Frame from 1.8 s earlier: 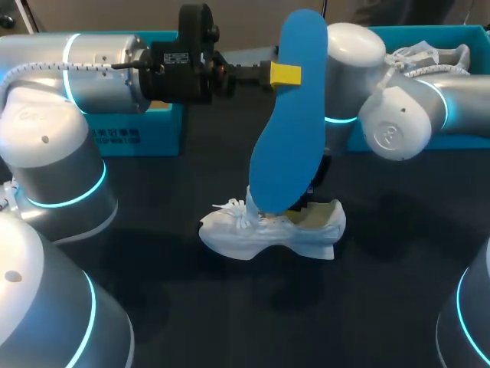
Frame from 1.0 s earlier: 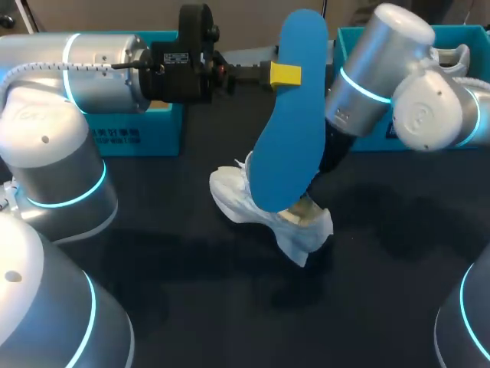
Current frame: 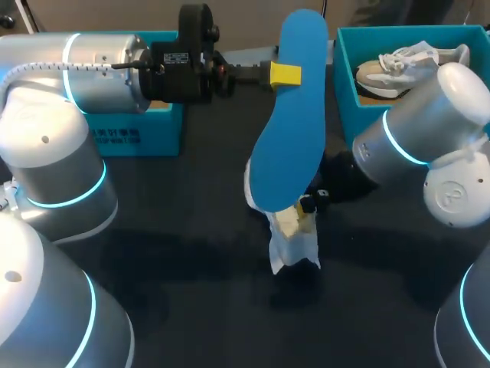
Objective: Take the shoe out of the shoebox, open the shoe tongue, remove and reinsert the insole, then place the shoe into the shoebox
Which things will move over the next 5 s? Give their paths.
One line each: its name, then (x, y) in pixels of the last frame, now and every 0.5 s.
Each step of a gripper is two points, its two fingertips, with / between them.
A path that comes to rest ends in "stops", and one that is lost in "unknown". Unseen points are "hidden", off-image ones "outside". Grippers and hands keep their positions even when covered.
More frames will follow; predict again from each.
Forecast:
white sneaker: (281, 211) (277, 217) (273, 219) stops
blue and black insole: (292, 117) (292, 117) (292, 117) (292, 117) (292, 117) (292, 117) (292, 117) (292, 117) (292, 117) (288, 120) (277, 123)
robot's left gripper: (301, 77)/(301, 76) (301, 77)/(301, 76) (301, 77)/(301, 76) (301, 77)/(301, 76) (301, 77)/(301, 76) (301, 77)/(301, 76) (301, 77)/(301, 76) (301, 77)/(301, 76) (301, 77)/(301, 76) (301, 80)/(301, 80) (282, 101)/(281, 101)
robot's right gripper: (299, 215)/(301, 215) (295, 222)/(296, 222) (289, 225)/(290, 225) (274, 222)/(289, 223) (272, 201)/(302, 207) (280, 195)/(305, 204) (285, 168)/(300, 185) (315, 153)/(322, 179) (327, 155)/(329, 182) stops

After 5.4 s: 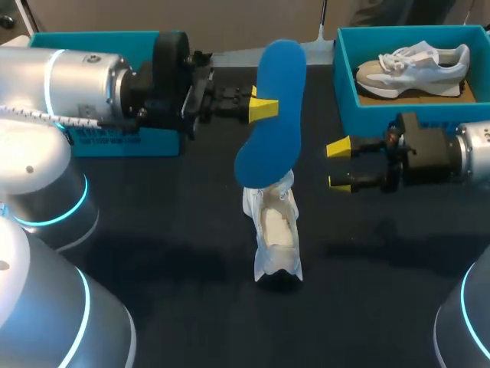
blue and black insole: (273, 117) (270, 123) (260, 149) (254, 163) (248, 143) (249, 146) (249, 162) (259, 176) (274, 166) (289, 168) (290, 164)
robot's left gripper: (278, 105)/(278, 107) (275, 114)/(275, 116) (262, 147)/(262, 150) (251, 162)/(251, 164) (245, 149)/(245, 151) (246, 154)/(246, 156) (250, 178)/(250, 179) (260, 191)/(260, 192) (277, 182)/(277, 183) (294, 184)/(294, 184) (295, 182)/(295, 182)
robot's right gripper: (327, 155)/(329, 182) (327, 155)/(329, 181) (327, 155)/(329, 181) (327, 155)/(329, 182) (327, 155)/(329, 181) (327, 155)/(329, 181) (323, 158)/(325, 185) (304, 146)/(305, 177) (289, 148)/(290, 166) (286, 149)/(287, 158) (286, 151)/(286, 156)

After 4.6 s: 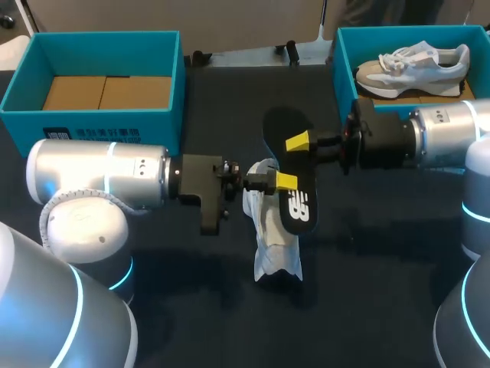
robot's left gripper: (296, 185)/(296, 185) (295, 182)/(294, 182) (286, 176)/(281, 184) (269, 153)/(255, 173) (273, 139)/(249, 162) (274, 136)/(246, 161) (280, 117)/(244, 143) (288, 119)/(246, 140) (298, 115)/(251, 134) (311, 118)/(263, 130) (313, 121)/(265, 128)
robot's right gripper: (286, 149)/(287, 157) (286, 153)/(286, 154) (289, 152)/(289, 153) (296, 153)/(296, 155) (297, 164)/(298, 166) (295, 167)/(295, 169) (292, 168)/(292, 169) (291, 167)/(291, 168) stops

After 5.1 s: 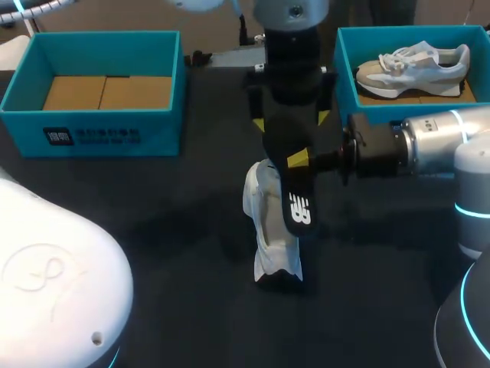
blue and black insole: (290, 173) (290, 172) (290, 172) (294, 171) (299, 170) (305, 167) (307, 169) (305, 169) (302, 161) (297, 159) (291, 158)
robot's left gripper: (314, 121)/(265, 127) (314, 121)/(266, 127) (314, 121)/(266, 128) (311, 116)/(264, 130) (289, 120)/(245, 142) (271, 116)/(234, 147) (265, 115)/(234, 149) (266, 124)/(244, 159) (264, 121)/(252, 157) (276, 120)/(271, 152) (292, 124)/(290, 142)
robot's right gripper: (288, 165)/(288, 167) (288, 164)/(288, 165) (287, 166)/(287, 167) (290, 163)/(290, 164) (296, 161)/(296, 162) (303, 158)/(303, 159) (304, 159)/(305, 160) (303, 161)/(303, 162) (300, 152)/(300, 153) (291, 148)/(291, 149) (287, 148)/(287, 149)

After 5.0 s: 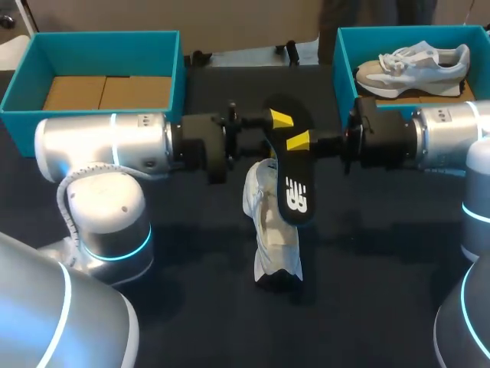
blue and black insole: (291, 158) (291, 159) (292, 163) (287, 163) (274, 165) (265, 166) (264, 165) (261, 165) (254, 167) (250, 176) (252, 192)
robot's left gripper: (292, 124)/(290, 142) (298, 131)/(296, 143) (299, 137)/(299, 140) (295, 138)/(294, 140) (279, 147)/(279, 150) (272, 145)/(271, 147) (272, 145)/(271, 147) (272, 145)/(271, 147) (273, 151)/(273, 155) (267, 173)/(266, 177) (270, 195)/(270, 198)
robot's right gripper: (287, 148)/(287, 149) (288, 148)/(288, 149) (289, 150)/(289, 151) (300, 143)/(301, 165) (326, 151)/(333, 173) (331, 159)/(339, 166) (325, 168)/(336, 159) (329, 180)/(336, 154) (329, 197)/(335, 158) (321, 218)/(325, 177) (316, 234)/(320, 196)

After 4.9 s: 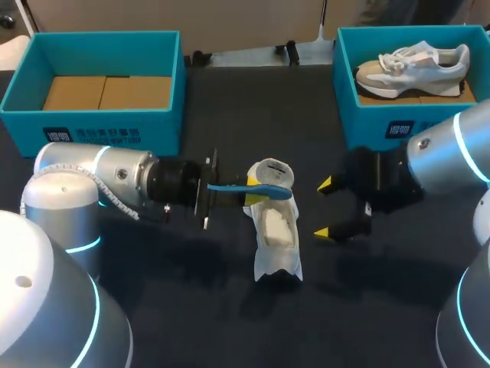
blue and black insole: (251, 192) (254, 195) (253, 201) (248, 211) (251, 217) (258, 219) (265, 221) (270, 226) (273, 229) stops
robot's left gripper: (269, 192)/(269, 195) (271, 196)/(271, 199) (271, 202)/(270, 205) (262, 213)/(262, 216) (264, 217)/(264, 220) (270, 215)/(270, 218) (278, 223)/(277, 225) (280, 224)/(280, 226) (283, 226)/(282, 229) stops
robot's right gripper: (319, 235)/(322, 196) (310, 234)/(315, 196) (317, 241)/(316, 198) (314, 241)/(313, 200) (309, 243)/(306, 203) stops

